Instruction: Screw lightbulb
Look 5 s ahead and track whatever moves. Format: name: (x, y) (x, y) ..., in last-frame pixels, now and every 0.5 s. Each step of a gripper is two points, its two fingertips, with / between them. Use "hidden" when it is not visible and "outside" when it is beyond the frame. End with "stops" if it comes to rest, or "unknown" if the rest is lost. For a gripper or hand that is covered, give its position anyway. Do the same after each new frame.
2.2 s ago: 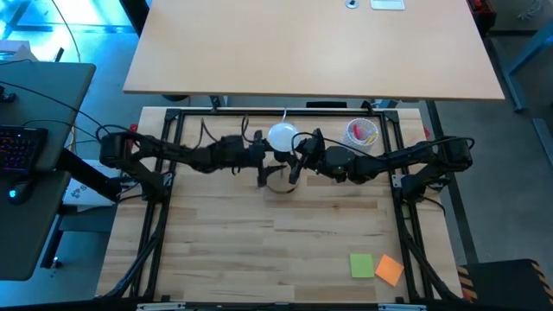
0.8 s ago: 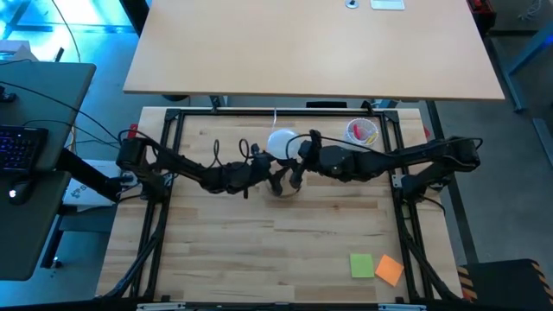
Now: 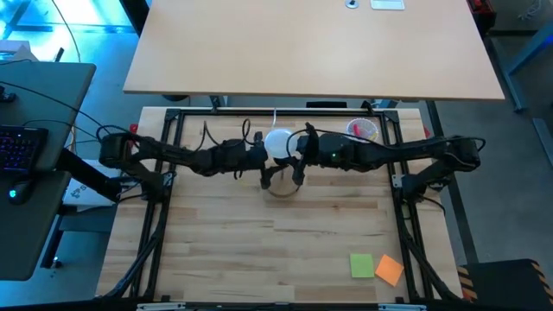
robot's right gripper: (279, 157)/(281, 149) (283, 159)/(286, 152) (287, 157)/(292, 151) (287, 159)/(292, 152) (288, 159)/(292, 153) (283, 155)/(288, 149) (275, 153)/(279, 146) (272, 157)/(275, 147) (275, 158)/(278, 145) stops

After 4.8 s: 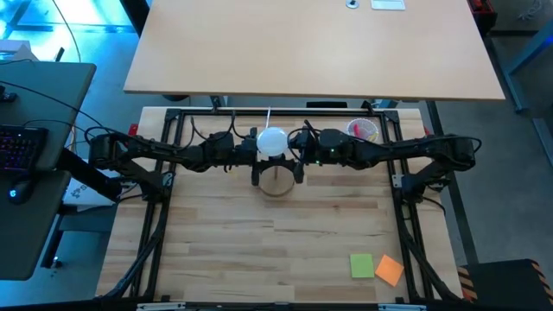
robot's left gripper: (281, 153)/(282, 163) (281, 153)/(282, 163) (281, 154)/(282, 163) (281, 154)/(282, 164) (281, 154)/(282, 164) (281, 153)/(282, 163) (281, 151)/(282, 161) (282, 151)/(282, 161) (282, 151)/(283, 161) (282, 157)/(283, 166) (270, 152)/(271, 162)
robot's right gripper: (275, 160)/(279, 145) (280, 159)/(283, 143) (287, 159)/(290, 143) (290, 161)/(292, 146) (288, 154)/(288, 140) (273, 163)/(270, 146) (266, 163)/(265, 149) (265, 154)/(266, 147) (270, 151)/(271, 142) (273, 155)/(274, 148) (275, 156)/(276, 147)

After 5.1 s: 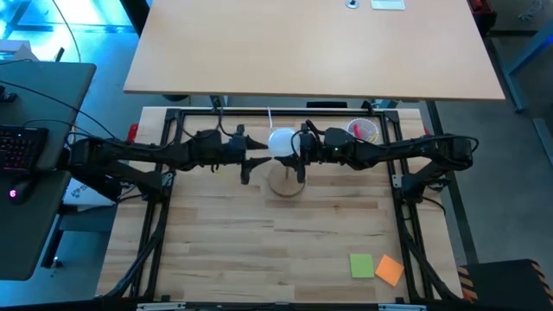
robot's left gripper: (270, 149)/(271, 159) (270, 150)/(271, 160) (269, 149)/(270, 159) (267, 146)/(269, 155) (260, 138)/(263, 148) (271, 137)/(274, 148) (271, 143)/(274, 153) (281, 159)/(283, 169) (287, 163)/(288, 173) (291, 158)/(293, 167) (291, 157)/(293, 169)
robot's right gripper: (275, 157)/(276, 146) (278, 160)/(279, 143) (295, 156)/(299, 139) (305, 165)/(311, 150) (297, 161)/(299, 145) (282, 161)/(283, 147) (279, 158)/(279, 150) (276, 152)/(277, 145) (278, 150)/(279, 143) (279, 148)/(280, 142) (277, 154)/(279, 147)

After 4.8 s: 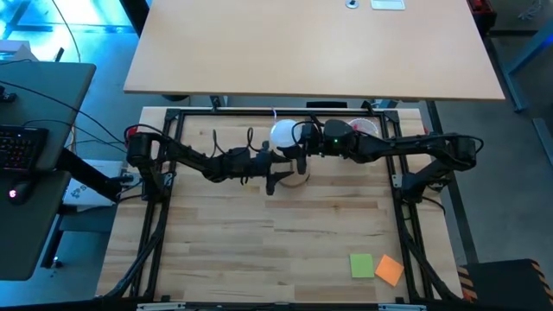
white lightbulb: (285, 135) (286, 136) (287, 137) (288, 138) (289, 137) (288, 137) (294, 149) (298, 154) (293, 147) (297, 143) (292, 140)
wooden lamp base with black socket: (292, 168) (292, 168) (292, 169) (292, 169) (292, 168) (292, 169) (285, 177) (280, 183) (280, 177) (280, 173) (281, 172)
robot's left gripper: (291, 158)/(293, 169) (290, 160)/(292, 173) (284, 156)/(286, 169) (292, 152)/(295, 165) (294, 147)/(297, 159) (298, 150)/(299, 159) (298, 164)/(295, 172) (297, 164)/(296, 172) (297, 159)/(297, 168) (291, 153)/(293, 167) (282, 151)/(284, 164)
robot's right gripper: (277, 153)/(279, 146) (279, 154)/(280, 147) (281, 153)/(283, 146) (281, 153)/(281, 146) (281, 153)/(282, 146) (280, 153)/(281, 146) (285, 168)/(282, 160) (284, 167)/(280, 159) (281, 159)/(280, 150) (282, 160)/(281, 151) (279, 154)/(278, 146)

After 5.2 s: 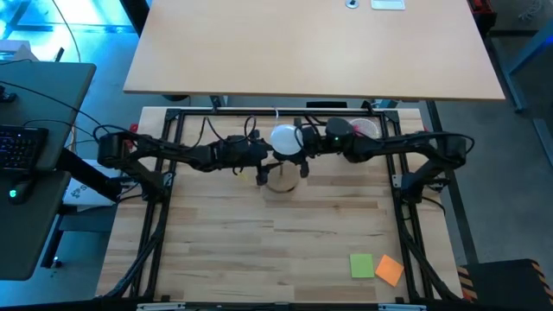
robot's left gripper: (279, 149)/(282, 163) (271, 146)/(275, 159) (266, 140)/(270, 154) (261, 129)/(266, 143) (267, 110)/(273, 126) (277, 119)/(279, 134) (274, 120)/(277, 135) (275, 120)/(277, 135) (276, 118)/(278, 133) (274, 118)/(276, 133) (272, 114)/(275, 130)
robot's right gripper: (273, 154)/(272, 146) (272, 144)/(272, 136) (271, 149)/(271, 142) (271, 150)/(271, 143) (271, 150)/(272, 143) (271, 150)/(272, 143) (272, 151)/(273, 141) (285, 151)/(285, 137) (301, 134)/(305, 120) stops

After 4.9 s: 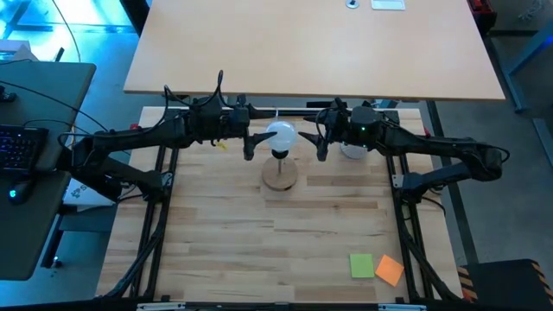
robot's left gripper: (273, 116)/(276, 132) (259, 128)/(262, 142) (250, 152)/(251, 156) (252, 154)/(253, 156) (252, 149)/(252, 150) (257, 150)/(257, 150) (258, 145)/(259, 145) (265, 133)/(265, 133) (260, 126)/(260, 126) (251, 133)/(251, 133) (250, 135)/(250, 135)
robot's right gripper: (300, 132)/(304, 119) (299, 124)/(304, 115) (308, 139)/(309, 138) (308, 152)/(308, 151) (315, 138)/(316, 135) (310, 133)/(310, 133) (307, 122)/(307, 122) (294, 127)/(294, 127) (302, 137)/(302, 137) (300, 141)/(301, 140) (294, 151)/(299, 139)

